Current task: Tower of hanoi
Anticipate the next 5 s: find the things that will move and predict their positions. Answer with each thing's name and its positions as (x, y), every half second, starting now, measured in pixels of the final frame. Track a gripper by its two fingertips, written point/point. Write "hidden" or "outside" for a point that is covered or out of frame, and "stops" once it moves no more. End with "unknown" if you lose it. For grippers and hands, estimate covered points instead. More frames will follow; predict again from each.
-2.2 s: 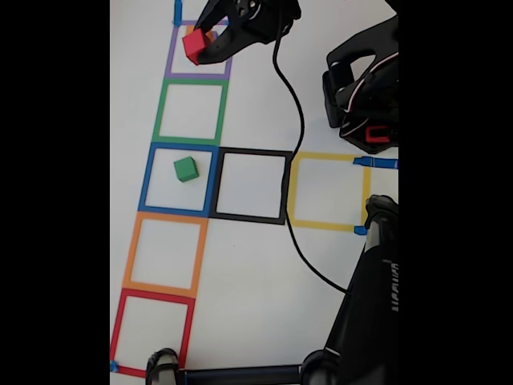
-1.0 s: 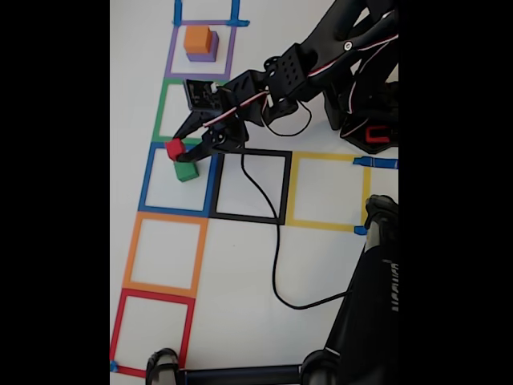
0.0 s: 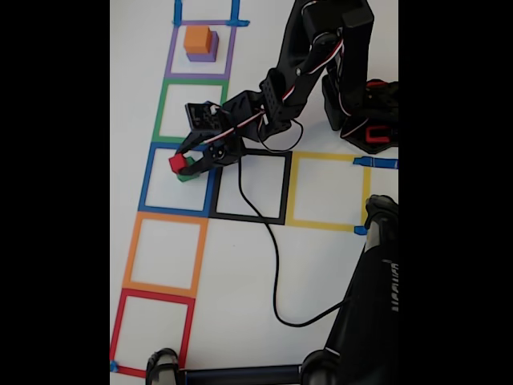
black robot gripper: (176, 154)/(180, 172) (178, 153)/(182, 172) (179, 154)/(184, 172) (175, 152)/(181, 175) (161, 141)/(166, 160) (172, 90)/(174, 101) (197, 24)/(197, 30) (201, 0)/(200, 8) (198, 0)/(194, 24) (197, 1)/(185, 38) (199, 2)/(175, 47)

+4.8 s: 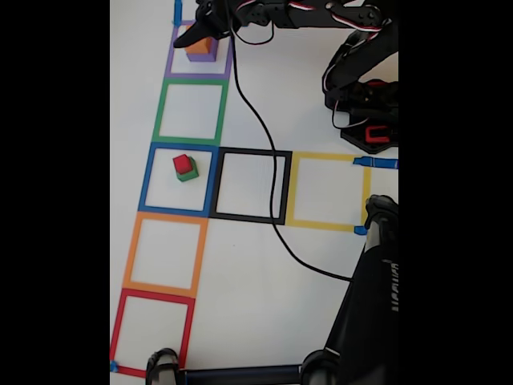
orange cube: (198, 39) (198, 39) (198, 39) (198, 39) (197, 39) (197, 37) (193, 39) (196, 31) (200, 21) (204, 10) (206, 61)
black robot gripper: (197, 2)/(174, 46) (201, 2)/(176, 48) (207, 13)/(183, 58) (208, 21)/(186, 63) (203, 22)/(183, 59) (201, 22)/(186, 50) (199, 26)/(184, 51) (200, 19)/(187, 43) (204, 9)/(192, 33) (207, 0)/(196, 23) (210, 48)/(200, 75)

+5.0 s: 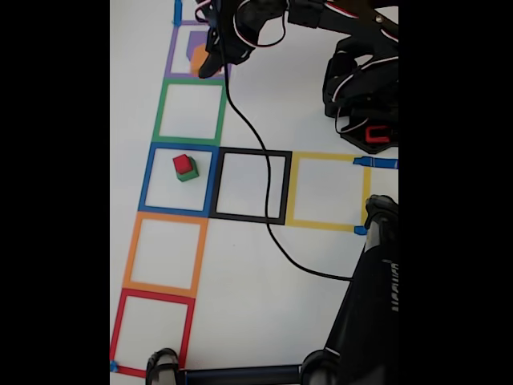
orange cube: (206, 61) (205, 102) (199, 111) (194, 107) stops
black robot gripper: (210, 48)/(200, 75) (205, 86)/(201, 116) (197, 96)/(194, 124) (193, 92)/(188, 120) (192, 91)/(188, 124) (186, 82)/(182, 113) (188, 59)/(186, 73) (208, 42)/(209, 57) (200, 69)/(203, 94) (192, 97)/(198, 130) (184, 121)/(192, 160)

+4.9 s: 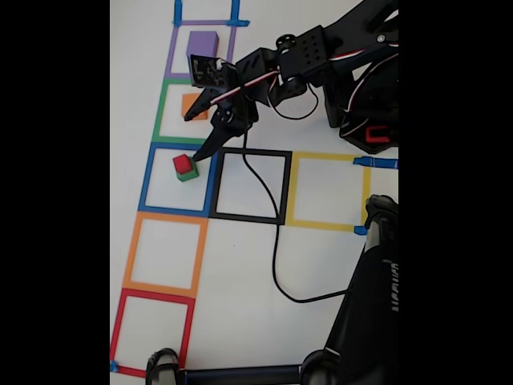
red cube: (183, 164) (183, 164) (183, 164) (183, 164) (183, 164) (182, 163) (178, 154) (170, 138) (173, 69) hidden hidden
black robot gripper: (185, 120)/(193, 160) (180, 125)/(188, 164) (183, 135)/(192, 172) (178, 146)/(188, 182) (175, 152)/(183, 183) (174, 154)/(179, 176) (171, 145)/(174, 163) (164, 129)/(168, 148) (168, 61)/(168, 82) (184, 12)/(183, 21) (193, 4)/(188, 10)

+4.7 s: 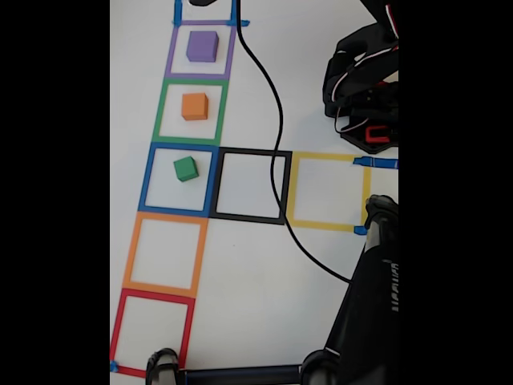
red cube: hidden hidden (190, 26) (194, 30) (198, 35) (199, 36) (200, 37) (200, 37) (200, 37) (200, 37) hidden
black robot gripper: (192, 0)/(191, 1) (193, 7)/(187, 15) (193, 15)/(183, 30) (197, 20)/(186, 36) (201, 24)/(189, 43) (198, 17)/(190, 35) (194, 8)/(192, 19) (203, 3)/(202, 16) (213, 17)/(213, 30) (213, 53)/(216, 70) (192, 102)/(200, 138)

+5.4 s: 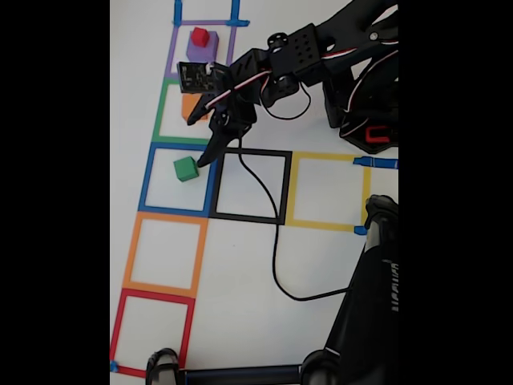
green cube: (186, 169) (186, 169) (186, 169) (186, 169) (186, 169) (185, 169) (174, 159) (183, 98) (195, 40) (194, 50) (193, 62)
black robot gripper: (188, 124)/(199, 165) (191, 128)/(200, 169) (188, 137)/(197, 178) (182, 149)/(193, 189) (179, 157)/(190, 195) (179, 159)/(185, 184) (169, 148)/(173, 173) (181, 84)/(181, 114) (195, 25)/(191, 58) (196, 35)/(189, 65) (195, 48)/(187, 75)

